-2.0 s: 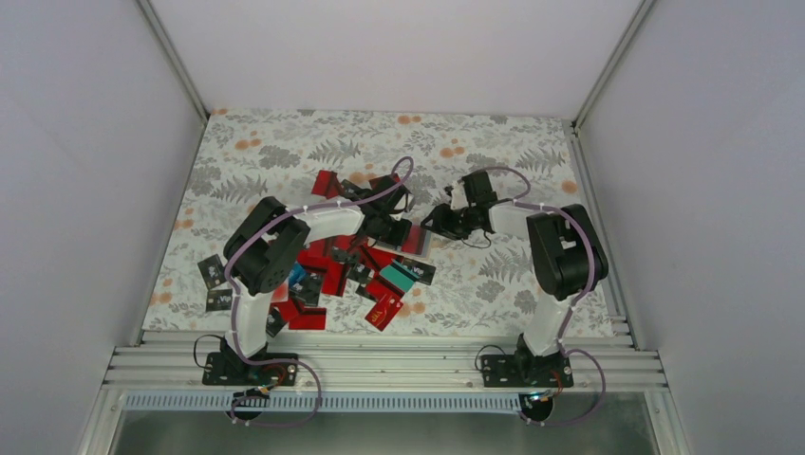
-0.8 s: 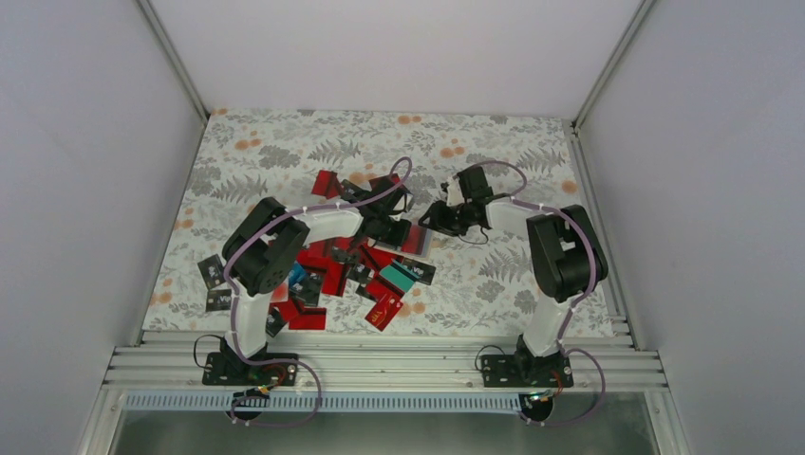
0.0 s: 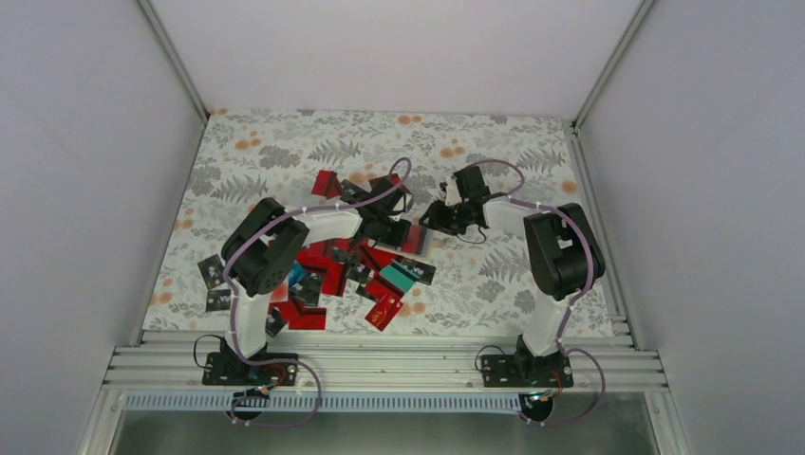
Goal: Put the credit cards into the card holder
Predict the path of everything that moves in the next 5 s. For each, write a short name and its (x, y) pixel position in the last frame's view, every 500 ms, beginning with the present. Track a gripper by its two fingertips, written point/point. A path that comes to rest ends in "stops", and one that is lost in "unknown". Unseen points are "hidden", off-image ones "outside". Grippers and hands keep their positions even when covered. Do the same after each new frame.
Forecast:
robot's left gripper: (405, 238)/(405, 239) (405, 238)/(405, 238) (405, 238)/(405, 238) (404, 238)/(405, 238) (403, 229)/(404, 230) (394, 239)/(404, 243) (407, 238)/(420, 244) (406, 240)/(421, 248) (414, 242)/(419, 244) (414, 241)/(415, 242) (412, 235)/(413, 235)
robot's right gripper: (420, 222)/(430, 226) (414, 223)/(424, 226) (415, 223)/(424, 226) (417, 226)/(423, 229) (417, 222)/(423, 224) (414, 225)/(419, 227) (424, 219)/(430, 221) (437, 224)/(444, 226) (439, 226)/(445, 228) (431, 224)/(437, 226) (425, 225)/(431, 227)

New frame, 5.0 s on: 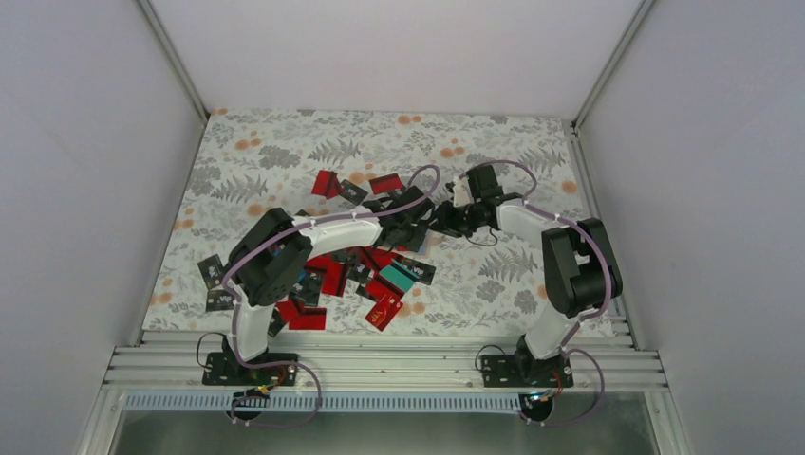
robot's left gripper: (411, 235)/(412, 235) (409, 236)/(410, 237) (408, 237)/(408, 238) (406, 237)/(407, 237) (381, 215)/(395, 218) (358, 222)/(371, 225) (365, 233)/(373, 234) (369, 236)/(376, 237) (368, 239)/(375, 240) (365, 230)/(372, 231) (367, 228)/(374, 229)
robot's right gripper: (425, 225)/(431, 228) (417, 232)/(423, 235) (413, 237)/(418, 239) (412, 238)/(414, 239) (412, 237)/(413, 238) (414, 234)/(415, 234) (413, 230)/(418, 232) (403, 224)/(408, 226) (385, 227)/(391, 229) (378, 224)/(386, 227) (373, 226)/(381, 229)

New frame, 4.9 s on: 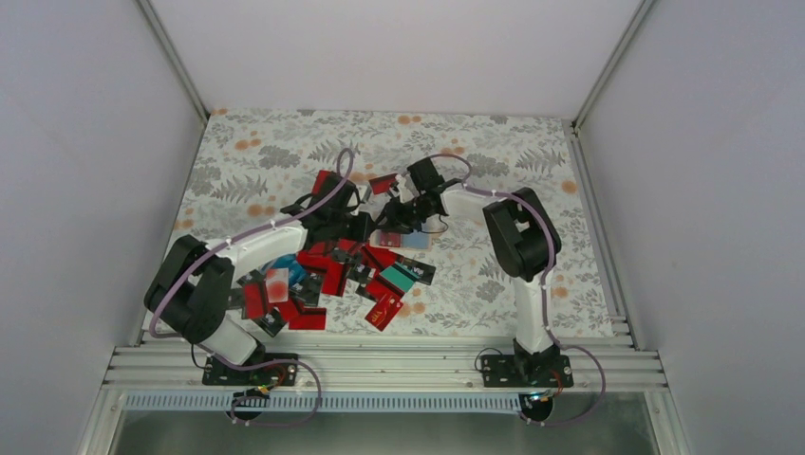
red VIP credit card: (384, 312) (384, 312) (384, 312) (384, 312) (384, 312) (387, 313) (394, 317) (397, 322) stops
robot's left gripper: (367, 225)/(374, 227) (373, 233)/(380, 234) (380, 251)/(388, 254) (373, 302)/(385, 309) (368, 308)/(381, 315) (376, 311)/(388, 318) (388, 326)/(399, 334) (389, 331)/(400, 340) (391, 305)/(403, 312) (388, 300)/(400, 306) (392, 306)/(402, 313)
robot's right gripper: (374, 227)/(382, 230) (373, 224)/(381, 227) (387, 218)/(397, 219) (410, 280)/(422, 280) (407, 295)/(419, 295) (397, 306)/(409, 305) (395, 313)/(405, 312) (402, 321)/(413, 320) (410, 326)/(424, 329) (406, 342)/(422, 349) (397, 336)/(411, 345)

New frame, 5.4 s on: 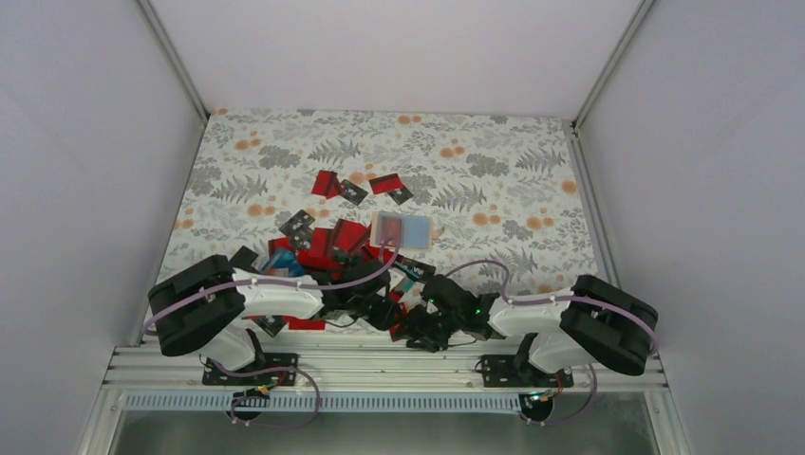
red VIP credit card: (398, 322) (396, 318) (395, 314) (395, 311) (396, 300) (405, 259) (419, 198) (431, 143) (428, 138) stops
robot's left gripper: (393, 312)/(402, 319) (396, 311)/(405, 317) (395, 309)/(404, 315) (396, 307)/(405, 312) (391, 303)/(400, 308) (392, 256)/(406, 261) (367, 195)/(384, 195) (390, 158)/(401, 158) (406, 145)/(410, 148) (411, 141)/(414, 144) (412, 140)/(415, 142)
robot's right gripper: (394, 335)/(407, 343) (394, 328)/(405, 335) (395, 324)/(402, 328) (399, 320)/(402, 322) (399, 314)/(400, 315) (396, 288)/(397, 288) (423, 213)/(423, 214) (436, 164)/(436, 164) stops

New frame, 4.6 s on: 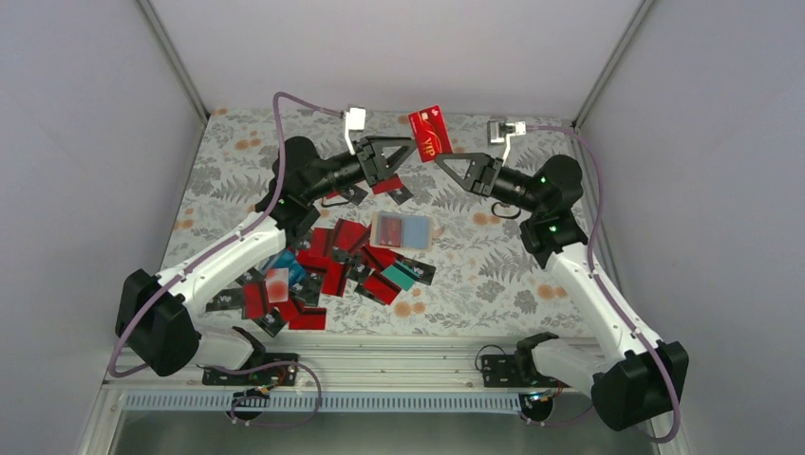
red VIP credit card: (430, 133) (429, 134) (424, 137) (420, 143) (401, 198) (402, 219) (400, 224) (398, 227) stops
robot's left gripper: (411, 141)/(414, 143) (412, 139)/(415, 142) (414, 141)/(415, 142) (410, 148)/(410, 148) (399, 202)/(400, 202) (400, 220)/(401, 220) (400, 225)/(400, 225) (398, 224)/(399, 224) (395, 226)/(395, 226) (399, 228)/(400, 228) (402, 232)/(402, 232)
robot's right gripper: (436, 158)/(436, 158) (435, 159)/(435, 159) (431, 161)/(431, 161) (427, 165)/(431, 167) (434, 199)/(446, 204) (430, 217)/(437, 220) (429, 228)/(435, 231) stops

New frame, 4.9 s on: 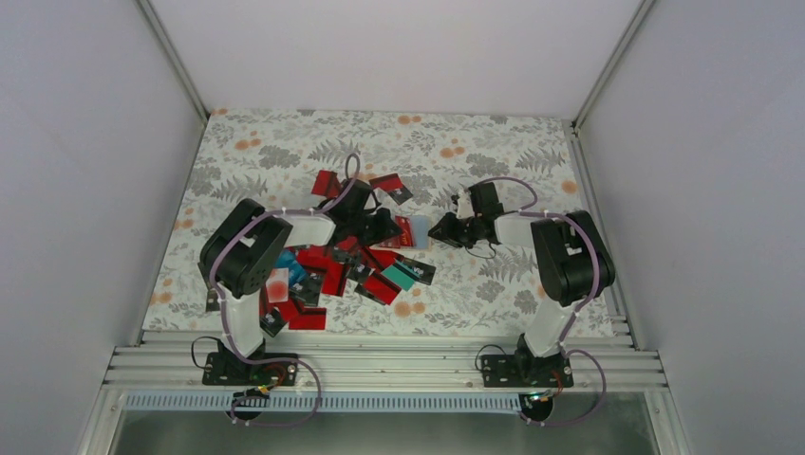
robot's left gripper: (401, 232)/(401, 232) (406, 231)/(406, 231) (407, 231)/(408, 230) (409, 229)/(410, 229) (410, 229)/(411, 229) (412, 231)/(413, 231) (411, 233)/(419, 231) (403, 236)/(428, 234) (391, 228)/(422, 230) (393, 228)/(402, 230) (394, 234)/(395, 235)

